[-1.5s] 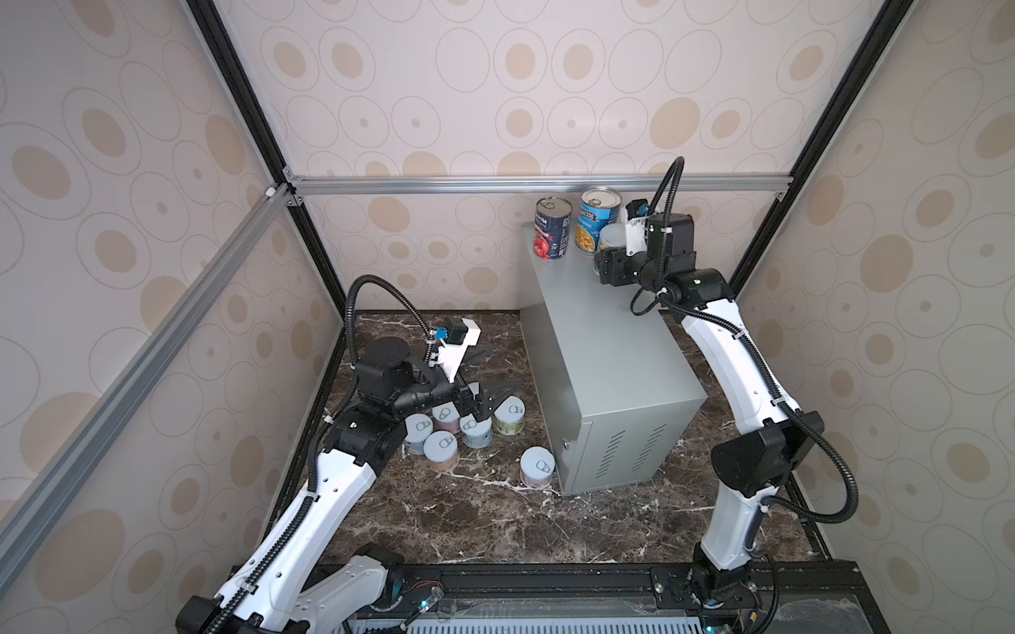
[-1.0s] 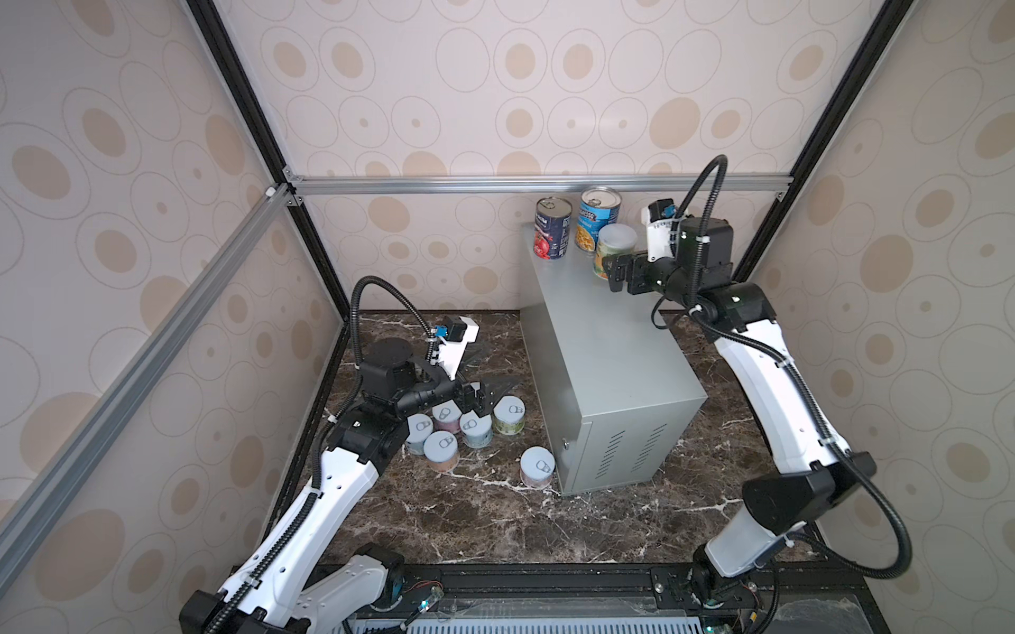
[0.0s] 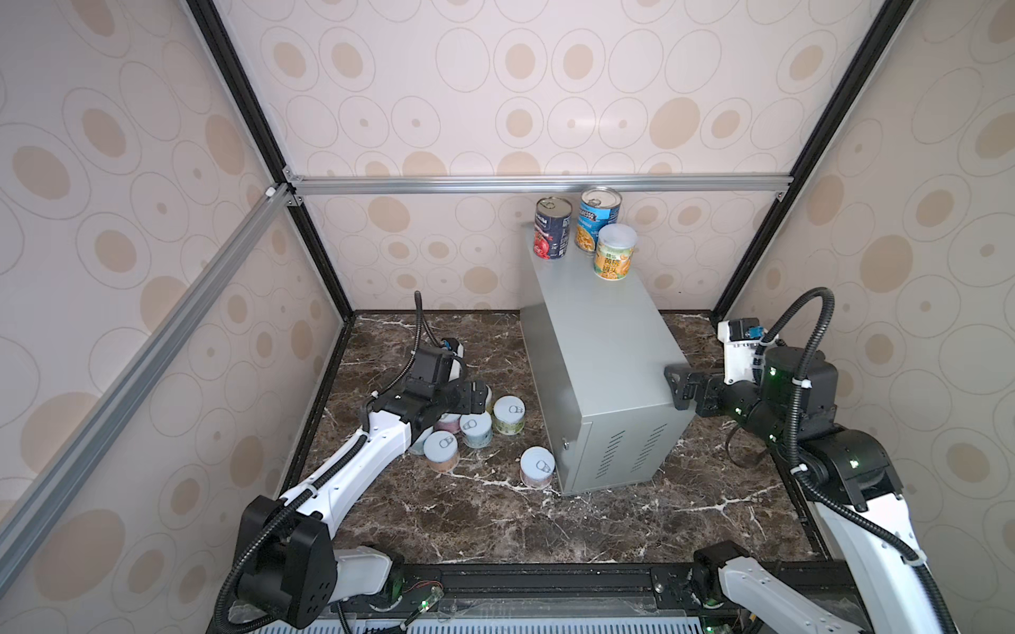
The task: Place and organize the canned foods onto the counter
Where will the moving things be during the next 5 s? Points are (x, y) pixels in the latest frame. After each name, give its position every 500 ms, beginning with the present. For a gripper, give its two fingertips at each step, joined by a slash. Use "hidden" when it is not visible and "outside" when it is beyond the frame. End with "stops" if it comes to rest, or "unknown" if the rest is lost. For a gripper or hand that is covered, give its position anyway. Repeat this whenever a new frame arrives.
light blue can: (476, 430) (476, 430) (476, 430) (476, 430) hidden (483, 403) (501, 335) (537, 319) (575, 333) (588, 332) (595, 329)
robot's left gripper: (448, 389)/(487, 391) (449, 418)/(488, 420) (459, 427)/(495, 430) (457, 422)/(492, 423) (459, 419)/(489, 419) (454, 405)/(486, 408) (482, 324)/(514, 342) (533, 292)/(558, 319) (574, 311)/(593, 340) (594, 308)/(613, 336) (590, 318)/(616, 352)
robot's right gripper: (667, 368)/(716, 364) (668, 378)/(716, 374) (663, 374)/(708, 368) (658, 372)/(702, 366) (657, 372)/(700, 366) (654, 365)/(696, 357) (655, 351)/(697, 342) (649, 345)/(691, 333) (633, 350)/(668, 332) (630, 356)/(664, 337) (636, 359)/(671, 339)

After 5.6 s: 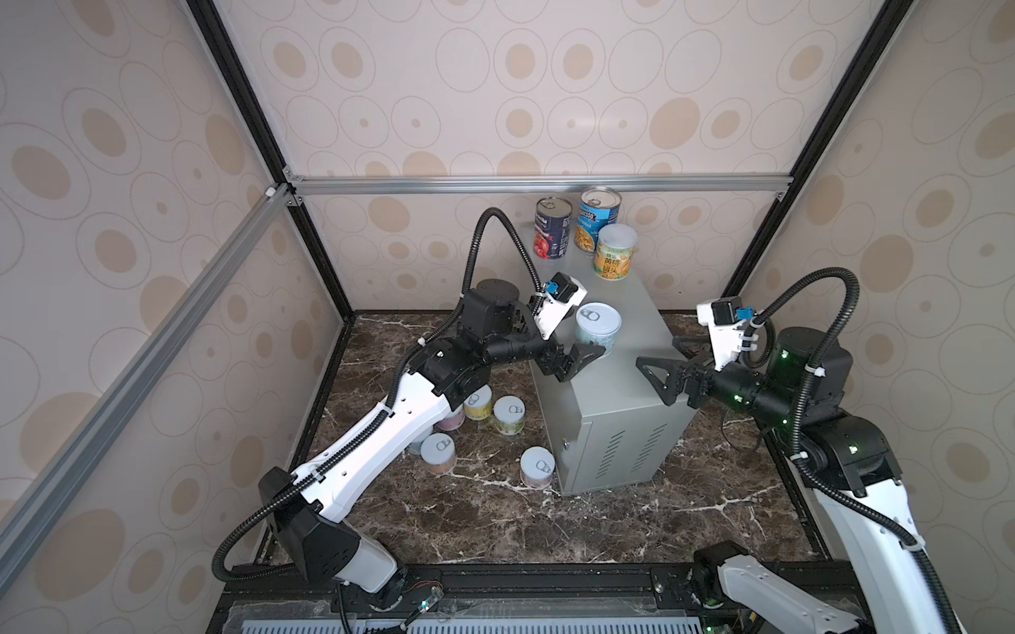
light blue can: (596, 328) (596, 327) (586, 307) (576, 286) (569, 271) stops
robot's left gripper: (576, 314)/(604, 351) (585, 313)/(611, 343) (575, 300)/(601, 322) (551, 273)/(576, 291) (559, 262)/(582, 280) (556, 259)/(579, 277) (555, 256)/(578, 273) (551, 255)/(581, 276) (535, 272)/(568, 294) (464, 326)/(506, 340) (412, 403)/(456, 398)

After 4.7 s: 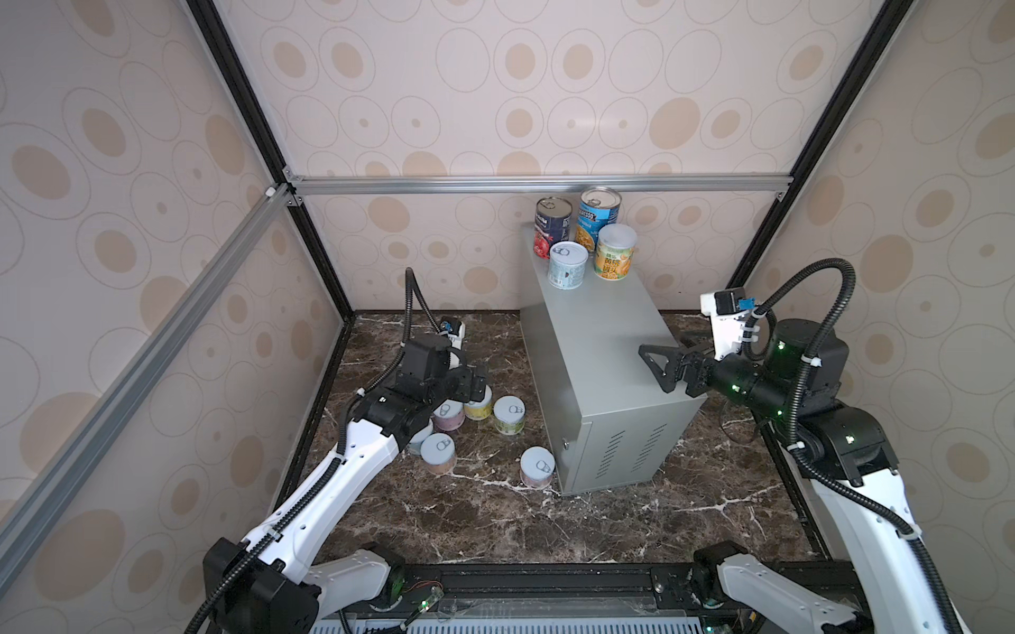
orange and white can: (438, 453) (438, 453) hidden hidden hidden (447, 406) (479, 385) (522, 356) (562, 334) (586, 339) (603, 336)
robot's left gripper: (441, 362)/(485, 369) (406, 428)/(449, 417) (415, 463)/(453, 448) (423, 455)/(456, 443) (423, 454)/(453, 445) (431, 427)/(463, 423) (465, 360)/(495, 374) (517, 313)/(541, 339) (557, 320)/(578, 347) (581, 324)/(601, 353) (600, 320)/(619, 350)

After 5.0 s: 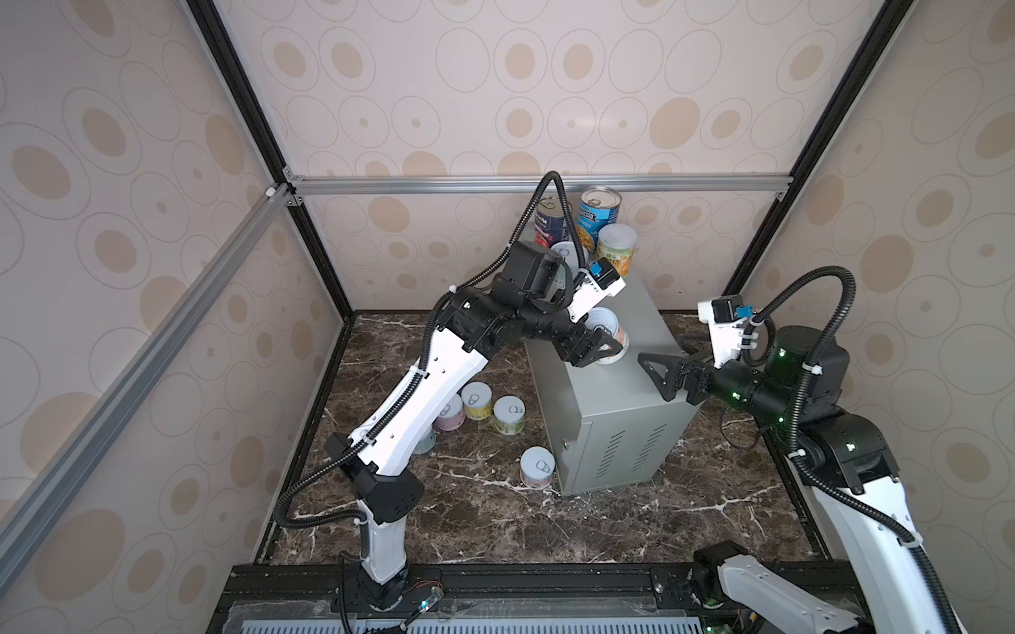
orange and white can: (604, 336) (614, 334) (619, 332) (624, 330) (624, 332) (622, 332) (622, 330) (623, 327) (626, 311) (627, 291) (628, 285)
robot's left gripper: (601, 320)/(620, 350) (610, 319)/(628, 348) (616, 317)/(634, 346) (620, 315)/(638, 344) (623, 314)/(642, 345) (620, 318)/(644, 353) (557, 296)/(586, 336) (497, 311)/(529, 346) (485, 327)/(517, 361) (480, 339)/(512, 372) (482, 342)/(512, 374)
robot's right gripper: (639, 354)/(677, 336) (640, 356)/(679, 338) (642, 358)/(681, 340) (641, 360)/(679, 342) (640, 361)/(679, 343) (640, 361)/(679, 343) (631, 352)/(668, 336) (604, 340)/(641, 325) (606, 318)/(638, 309) (610, 292)/(642, 285) (607, 299)/(648, 290)

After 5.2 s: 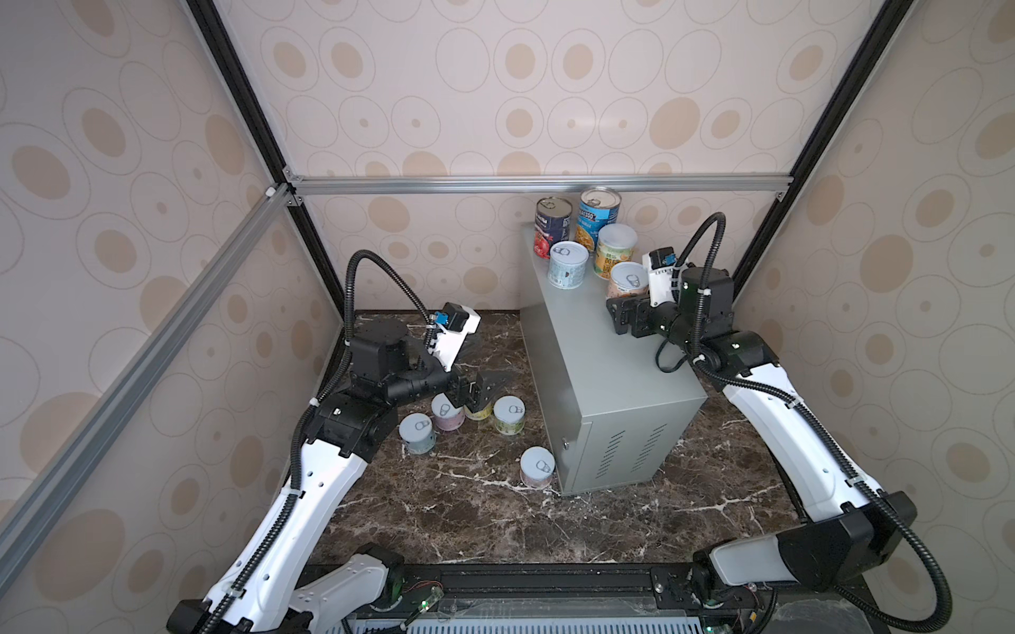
robot's left gripper: (482, 342)/(513, 373) (481, 343)/(511, 374) (480, 342)/(511, 373) (480, 342)/(510, 373) (478, 344)/(510, 369) (478, 349)/(510, 371) (477, 361)/(509, 381) (476, 361)/(508, 382) (476, 361)/(508, 382) (476, 361)/(508, 382) (462, 365)/(498, 381)
robot's right gripper: (610, 299)/(649, 291) (614, 295)/(648, 288) (613, 293)/(646, 287) (609, 293)/(650, 285) (673, 288)/(720, 285) (681, 285)/(721, 291) (661, 285)/(694, 289) (652, 279)/(684, 282) (651, 279)/(684, 282) (650, 280)/(683, 282) (669, 289)/(710, 291)

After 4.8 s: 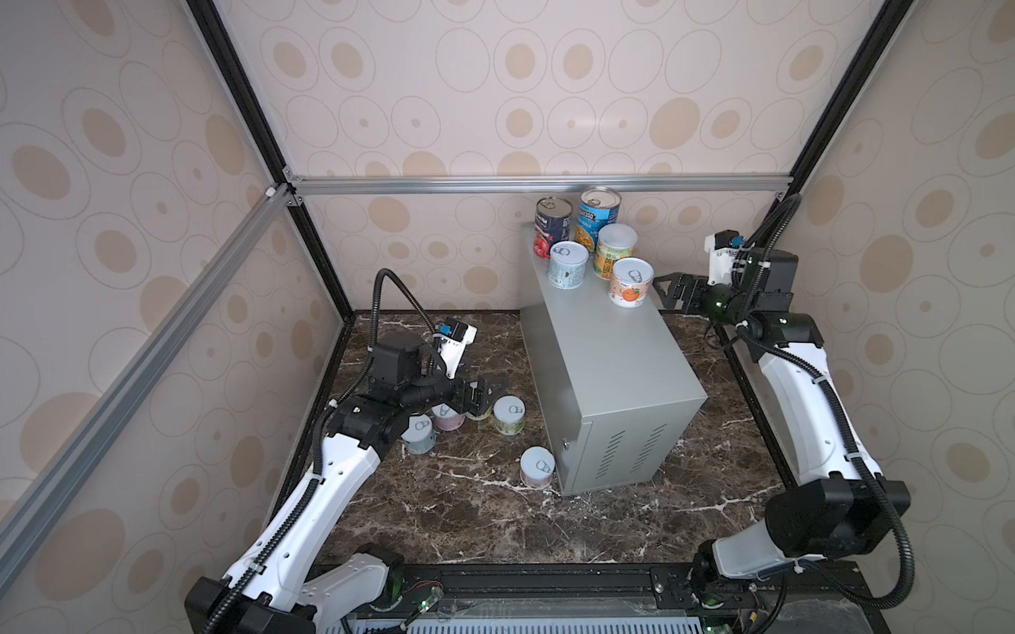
light blue can: (417, 433) (417, 433) (417, 433) (417, 433) (413, 428) (403, 417) (440, 356) (508, 334) (559, 328) (569, 327) (580, 325)
robot's left gripper: (472, 363)/(505, 382) (438, 389)/(479, 394) (402, 433)/(443, 422) (394, 442)/(432, 426) (399, 437)/(428, 424) (390, 417)/(422, 408) (425, 343)/(456, 348) (501, 314)/(525, 332) (554, 320)/(578, 341) (567, 316)/(592, 337) (577, 310)/(601, 332)
robot's right gripper: (656, 280)/(692, 282) (690, 312)/(737, 314) (695, 333)/(743, 331) (691, 336)/(739, 333) (688, 337)/(734, 332) (682, 334)/(726, 329) (674, 331)/(717, 326) (670, 329)/(712, 323) stops

